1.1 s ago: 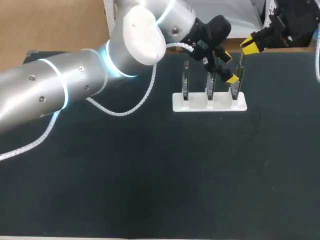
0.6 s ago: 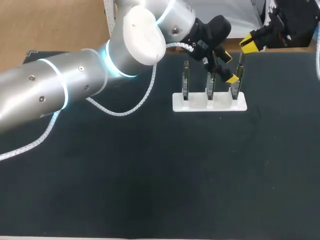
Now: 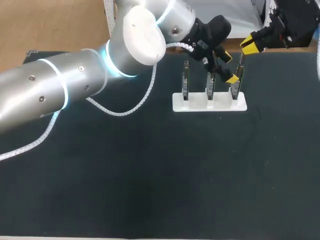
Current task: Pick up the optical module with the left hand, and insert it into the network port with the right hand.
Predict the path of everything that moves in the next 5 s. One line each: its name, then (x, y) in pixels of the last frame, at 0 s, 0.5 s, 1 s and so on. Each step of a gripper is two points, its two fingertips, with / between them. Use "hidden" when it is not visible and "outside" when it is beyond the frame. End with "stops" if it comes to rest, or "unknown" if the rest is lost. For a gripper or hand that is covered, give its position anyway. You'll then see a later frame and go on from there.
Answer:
small metal optical module: (242, 56) (242, 56) (241, 58) (241, 59) (241, 58) (242, 58) (241, 59) (241, 60) (240, 66) stops
robot's right gripper: (243, 52)/(242, 49) (243, 52)/(242, 49) (243, 54)/(242, 51) (242, 56)/(241, 53) (248, 56)/(242, 39) (246, 47)/(244, 42) (243, 47)/(243, 46) (242, 53)/(242, 53) (241, 60)/(241, 60) (241, 62)/(241, 62) (243, 57)/(243, 57)

